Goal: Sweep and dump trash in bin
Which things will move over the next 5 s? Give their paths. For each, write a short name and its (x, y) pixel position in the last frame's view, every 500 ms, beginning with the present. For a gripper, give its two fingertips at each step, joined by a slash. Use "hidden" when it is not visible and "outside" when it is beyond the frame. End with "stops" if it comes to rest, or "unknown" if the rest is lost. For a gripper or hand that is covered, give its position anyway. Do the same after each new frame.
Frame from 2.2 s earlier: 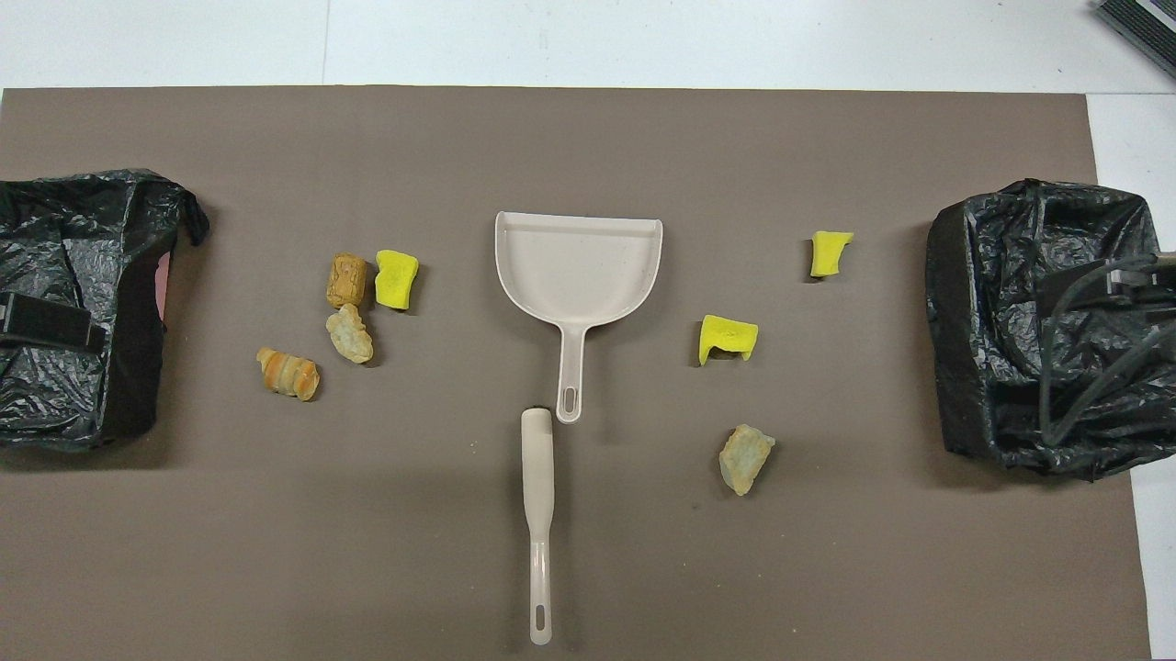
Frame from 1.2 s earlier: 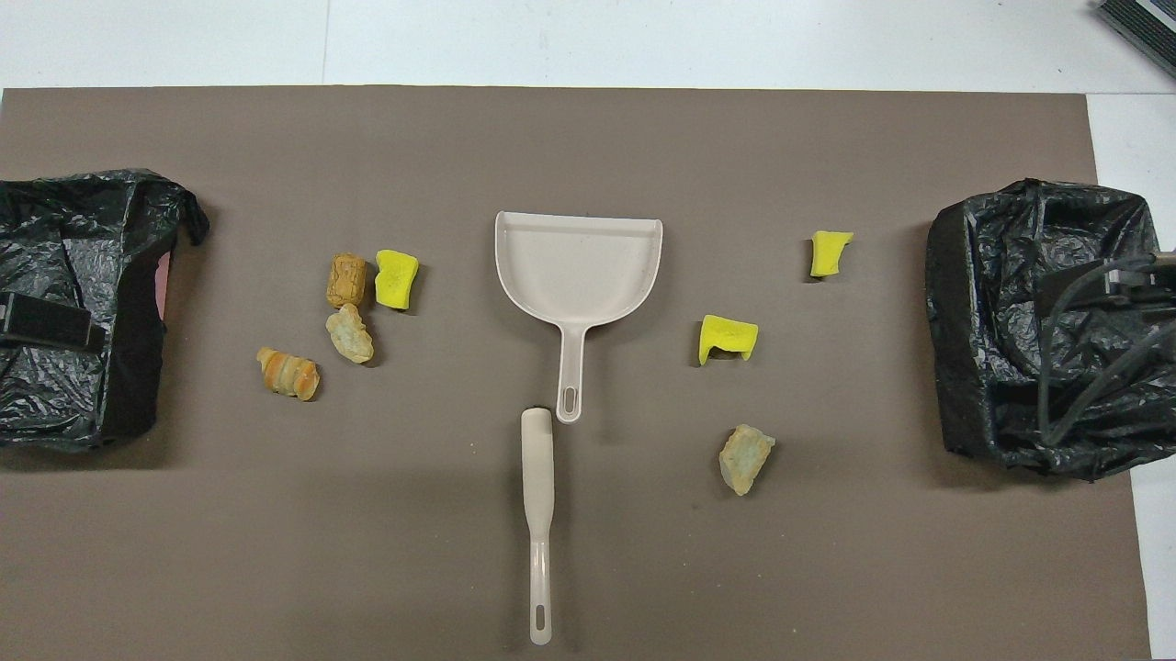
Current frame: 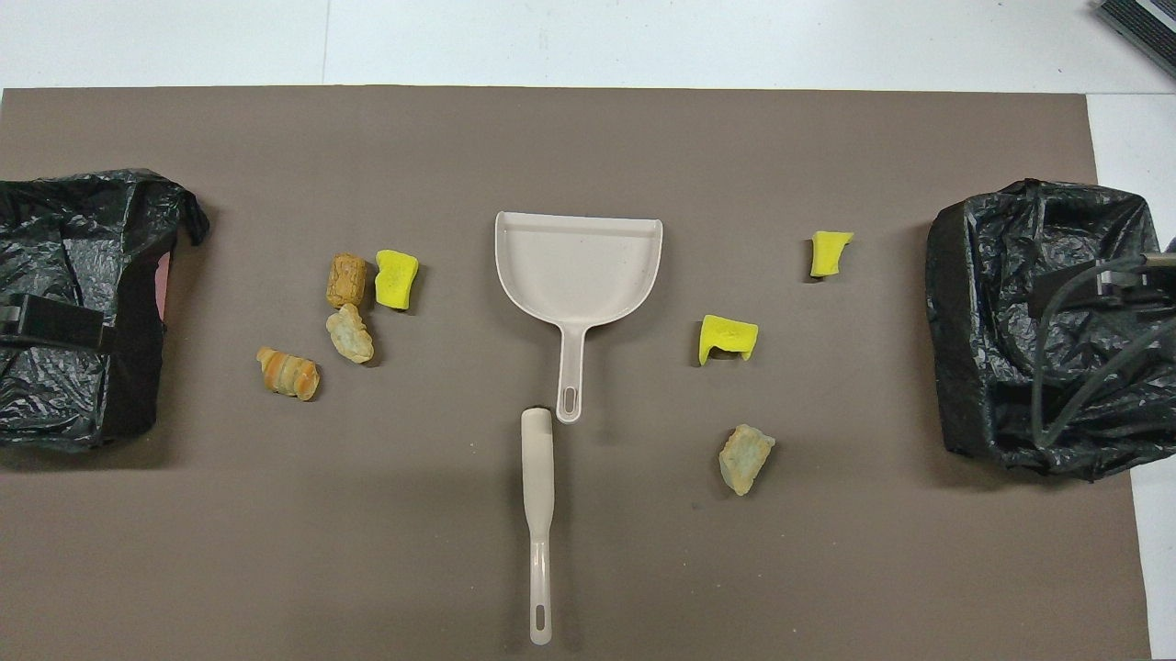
beige hand brush: (538, 518) (538, 518) (538, 518) (538, 518) (538, 518) (538, 518) (538, 518) (538, 518) (538, 518) (532, 517) (468, 514)
robot's left gripper: (101, 340)/outside (103, 340)/outside (104, 329)/outside (201, 348)/(101, 337) (283, 396)/(193, 376) (401, 472)/(314, 456) (521, 529)/(442, 516) (568, 551)/(496, 544) (574, 572)/(506, 563) (550, 568)/(525, 565) (487, 577)/(466, 575)
robot's right gripper: (1134, 309)/(1033, 305) (1127, 309)/(1027, 306) (1062, 302)/(967, 304) (964, 296)/(881, 302) (817, 265)/(741, 265) (693, 274)/(622, 268) (640, 309)/(579, 303) (615, 349)/(555, 348) (605, 382)/(558, 384) (593, 388)/(570, 389) (620, 361)/(598, 368)

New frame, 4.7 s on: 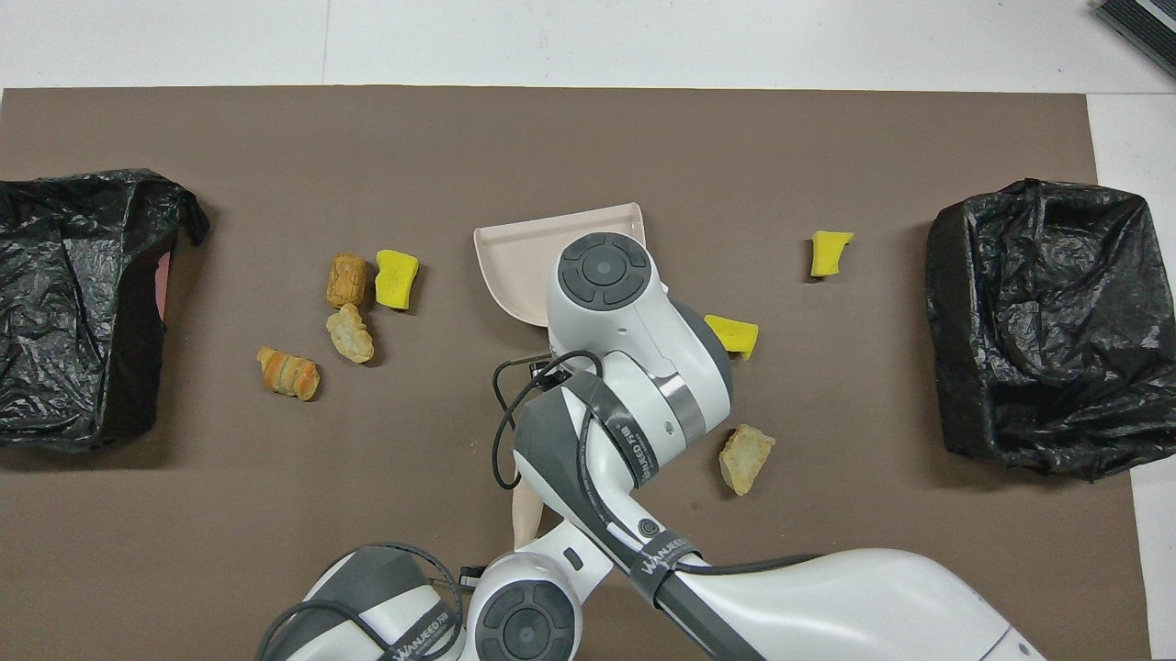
beige dustpan: (570, 283) (585, 255) (611, 280) (617, 318) (609, 341) (604, 340) stops
beige hand brush: (527, 516) (435, 513) (295, 438) (232, 397) (252, 382) (289, 363) (326, 344) (315, 316) (349, 344) (424, 368) (489, 384)
yellow sponge piece: (395, 279) (395, 279) (395, 279) (395, 279) (399, 275) (407, 268) (416, 260) (417, 259) (419, 259) (452, 257) (475, 265)
brown bread nugget: (347, 279) (347, 279) (347, 279) (347, 279) (352, 276) (362, 270) (372, 263) (373, 274) (393, 292) (460, 319) (534, 339)
pale bread chunk: (349, 332) (349, 332) (349, 332) (349, 332) (358, 329) (376, 322) (394, 315) (401, 318) (418, 335) (483, 363) (535, 387)
striped croissant piece: (287, 373) (287, 373) (287, 373) (287, 373) (305, 371) (344, 369) (382, 366) (389, 367) (392, 371) (453, 378) hidden
robot's left gripper: (534, 574)/(514, 572) (440, 575)/(418, 572) (317, 504)/(292, 507) (227, 432)/(205, 439) (273, 435)/(251, 440) (348, 426)/(328, 429) (343, 397)/(321, 397) (318, 349)/(297, 350) (348, 393)/(329, 393) (435, 415)/(416, 416) (518, 436)/(498, 437)
robot's right gripper: (596, 382)/(574, 386) (652, 350)/(631, 359) (723, 347)/(705, 363) (739, 332)/(733, 354) (718, 338)/(716, 361) (719, 334)/(717, 357) (711, 327)/(710, 350) stops

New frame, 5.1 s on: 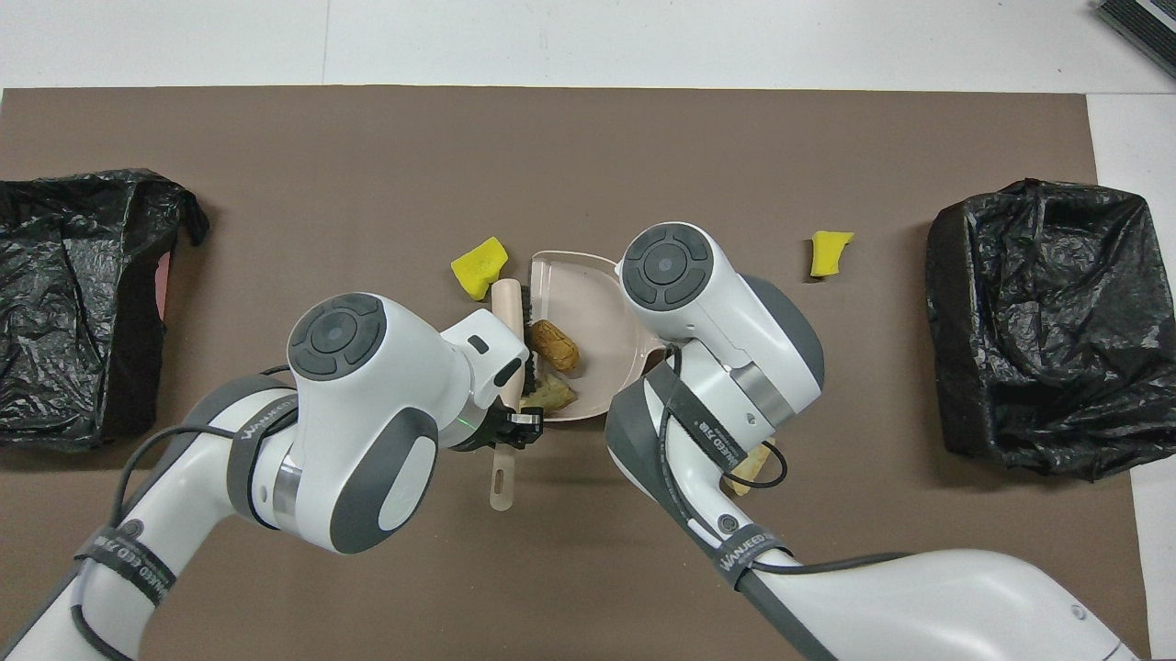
beige hand brush: (505, 387) (427, 423) (435, 443) (492, 438) (512, 418) (429, 337) (376, 267) (418, 307) (452, 386) (524, 401) (512, 381)
yellow sponge piece: (480, 268) (480, 268) (480, 268) (480, 268) (480, 268) (480, 268) (480, 268) (482, 271) (503, 305) (570, 303) (583, 293)
brown bread nugget: (553, 343) (552, 345) (551, 345) (552, 345) (553, 343) (553, 343) (553, 343) (553, 343) (554, 343) (606, 349) (618, 344)
pale bread chunk: (548, 393) (537, 390) (537, 392) (548, 394) (559, 393) (557, 393) (557, 393) (557, 393) (557, 393) (585, 389) (591, 381)
striped croissant piece: hidden (469, 393) (482, 393) (505, 389) hidden (502, 358) (502, 358) (502, 358) (509, 356) (568, 354) (574, 346)
robot's left gripper: (519, 437)/(499, 438) (428, 448)/(407, 455) (457, 491)/(437, 498) (532, 483)/(513, 489) (532, 468)/(511, 471) (421, 389)/(400, 387) (370, 320)/(351, 315) (409, 356)/(391, 350) (454, 437)/(435, 434) (538, 451)/(520, 450) (528, 428)/(509, 429)

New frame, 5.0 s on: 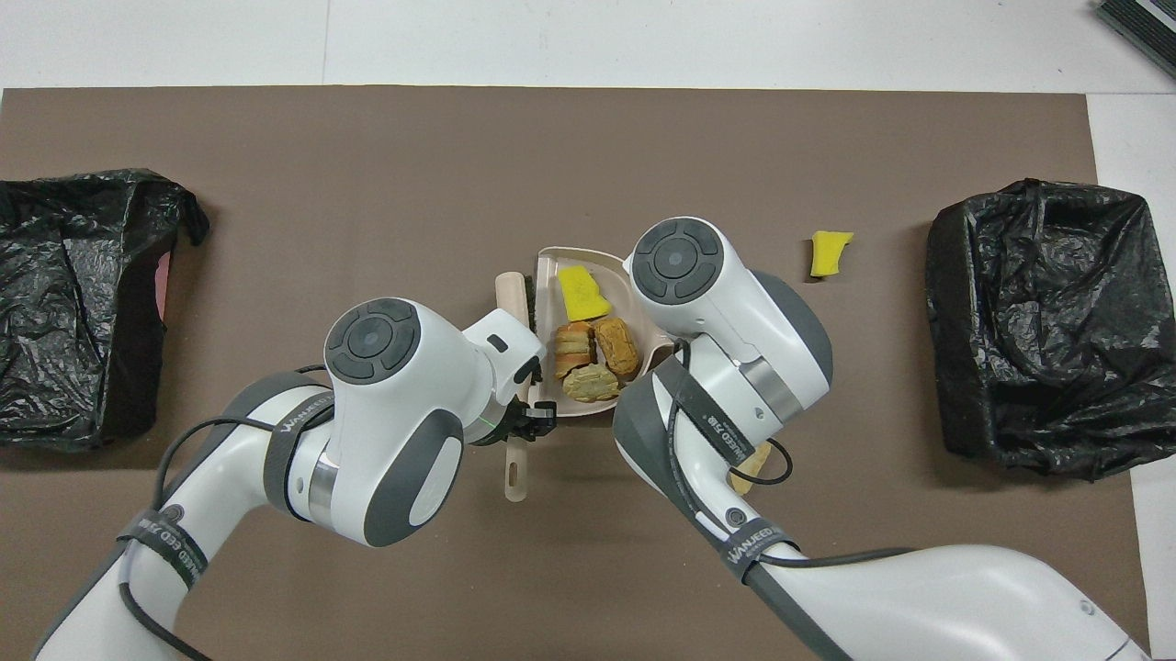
beige dustpan: (603, 334) (637, 307) (737, 286) (874, 299) (1029, 330) (1136, 290) (1145, 253) (1148, 249) (1161, 234) (1159, 214) (1149, 210)
beige hand brush: (514, 380) (443, 401) (472, 468) (494, 491) (503, 490) stops
yellow sponge piece: (582, 294) (615, 266) (710, 243) (840, 254) (985, 284) (1111, 246) (1119, 209) (1118, 210) (1131, 206) (1136, 202) hidden
brown bread nugget: (617, 345) (655, 321) (756, 300) (894, 311) (1047, 337) (1158, 302) (1144, 274) (1051, 288) (1059, 289) (1069, 293) (1069, 293)
pale bread chunk: (590, 382) (628, 360) (731, 343) (875, 357) (1038, 387) (1135, 353) (1104, 320) (1027, 324) (1039, 326) stops
striped croissant piece: (573, 347) (608, 325) (704, 308) (841, 324) (994, 358) (1099, 316) (1080, 277) (1002, 281) stops
robot's left gripper: (530, 429)/(511, 430) (457, 453)/(434, 455) (498, 529)/(476, 530) (511, 540)/(490, 541) (521, 539)/(501, 541) (521, 536)/(501, 537) (521, 535)/(501, 537) (522, 532)/(503, 535) (529, 528)/(499, 531) (518, 450)/(444, 460) (373, 390)/(294, 390)
robot's right gripper: (716, 324)/(715, 347) (760, 295)/(759, 319) (881, 268)/(883, 293) (1001, 269)/(1007, 294) outside outside outside outside outside outside outside

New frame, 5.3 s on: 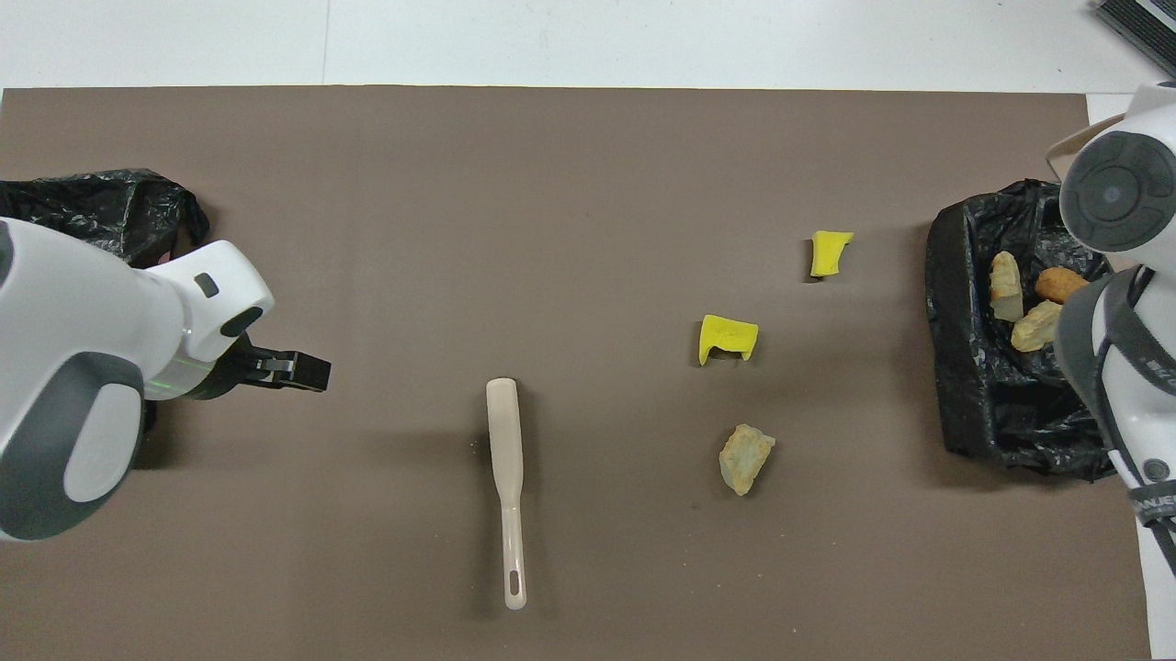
beige dustpan: (1143, 207) (1146, 204) (1143, 211) (1136, 221) (1132, 219) (1139, 224) (1156, 217) (1168, 210) (1165, 209) (1094, 251) (981, 269)
yellow sponge piece: hidden hidden (1095, 217) (1092, 225) (1082, 220) (1093, 231) (1131, 250) (1142, 260) (1080, 242) hidden (1079, 239)
brown bread nugget: (1069, 292) (1069, 292) (1069, 292) (1069, 292) (1069, 292) (1069, 292) (1085, 297) (1097, 301) (1097, 301) hidden (1097, 301)
robot's left gripper: (314, 378)/(233, 372) (221, 336)/(126, 325) (205, 331)/(104, 319) (168, 357)/(67, 351) (89, 387)/outside (21, 357)/outside (48, 325)/outside (95, 330)/outside (93, 332)/outside stops
robot's right gripper: outside outside outside outside outside outside outside outside outside outside (1163, 239)/(1163, 270)

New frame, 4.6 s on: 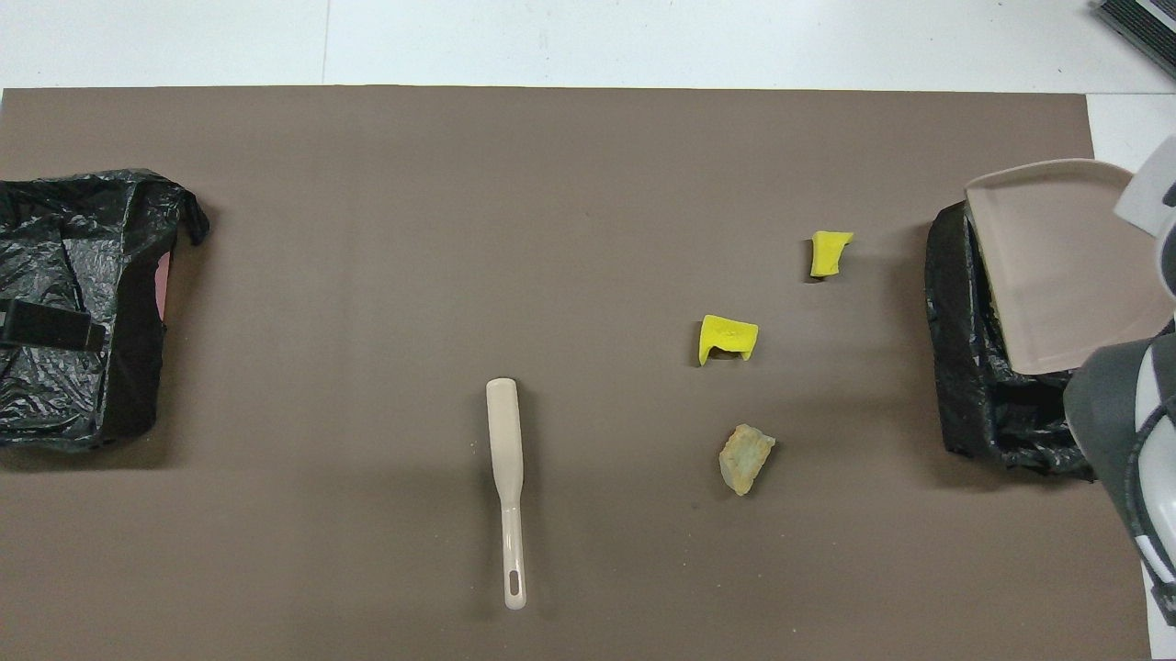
beige dustpan: (1075, 263) (957, 271) (839, 249) (726, 240) (623, 251) (592, 246) stops
robot's right gripper: outside (1132, 255)/(1131, 284) (965, 306)/(952, 328) (800, 350)/(777, 360) (635, 356)/(611, 359) (610, 331)/(576, 333) (609, 355)/(539, 363) (564, 450)/(490, 456) (551, 516)/(485, 527) (543, 528)/(500, 535) (527, 525)/(501, 529)

